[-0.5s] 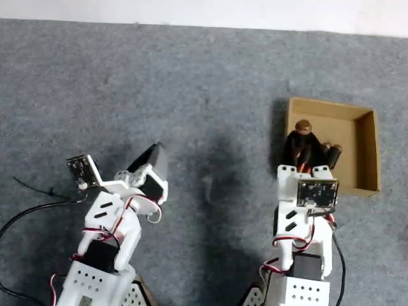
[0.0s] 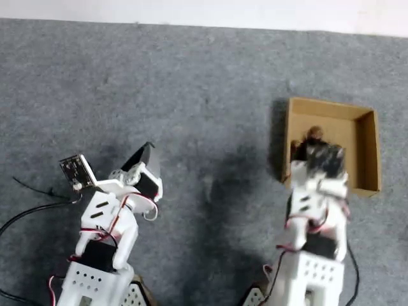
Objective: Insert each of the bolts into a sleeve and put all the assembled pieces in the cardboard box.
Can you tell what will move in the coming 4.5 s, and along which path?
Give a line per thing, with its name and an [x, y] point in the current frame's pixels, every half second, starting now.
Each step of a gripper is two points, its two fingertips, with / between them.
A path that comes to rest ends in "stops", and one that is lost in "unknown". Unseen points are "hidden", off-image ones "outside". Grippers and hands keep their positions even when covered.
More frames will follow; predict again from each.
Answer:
copper bolt in black sleeve: [314, 152] hidden hidden hidden [345, 161] stops
left gripper: [152, 143]/[148, 143] [152, 143]/[148, 143] [152, 143]/[148, 143] [152, 143]/[148, 143] [151, 142]/[147, 142] [151, 150]/[146, 150] [139, 184]/[135, 183] [130, 200]/[126, 199] [126, 199]/[122, 199] [123, 199]/[119, 198]
right gripper: [306, 142]/[322, 143] [322, 146]/[338, 148] [338, 150]/[354, 154] [330, 156]/[346, 159] [284, 163]/[302, 163] [265, 169]/[282, 171] [265, 201]/[282, 199] [266, 215]/[283, 212] stops

